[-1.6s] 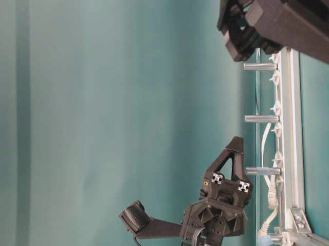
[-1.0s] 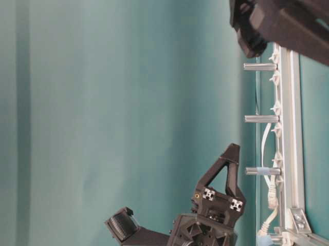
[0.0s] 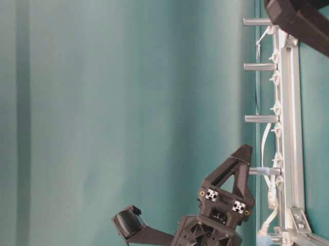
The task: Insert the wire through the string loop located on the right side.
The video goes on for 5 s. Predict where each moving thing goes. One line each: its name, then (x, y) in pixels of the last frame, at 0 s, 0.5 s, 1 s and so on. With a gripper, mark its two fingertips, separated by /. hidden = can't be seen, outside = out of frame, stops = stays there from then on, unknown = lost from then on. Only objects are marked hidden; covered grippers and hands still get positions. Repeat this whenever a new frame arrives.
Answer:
left gripper: (249, 146)/(247, 145) (251, 147)/(249, 146) (253, 148)/(250, 146) (257, 148)/(254, 147) (260, 148)/(257, 147) (262, 149)/(259, 148) (263, 150)/(260, 149) (263, 150)/(260, 149) (263, 150)/(260, 149) (264, 150)/(261, 149) (266, 151)/(263, 149)

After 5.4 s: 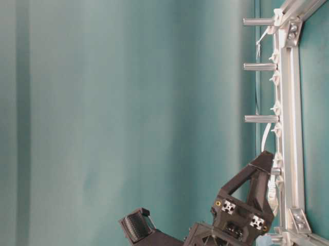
left gripper: (272, 153)/(269, 151) (284, 158)/(281, 157) (285, 159)/(282, 157) (284, 158)/(281, 156) (284, 157)/(281, 156) (284, 157)/(281, 156) (284, 157)/(281, 156) (283, 157)/(280, 155) (282, 156)/(279, 154) (280, 154)/(278, 153) (280, 145)/(278, 143)

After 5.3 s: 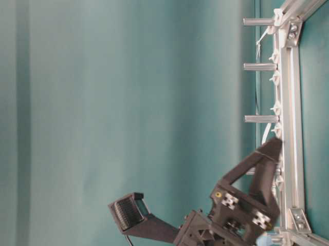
left gripper: (280, 139)/(278, 138) (315, 149)/(304, 148) outside outside outside outside outside outside outside outside outside

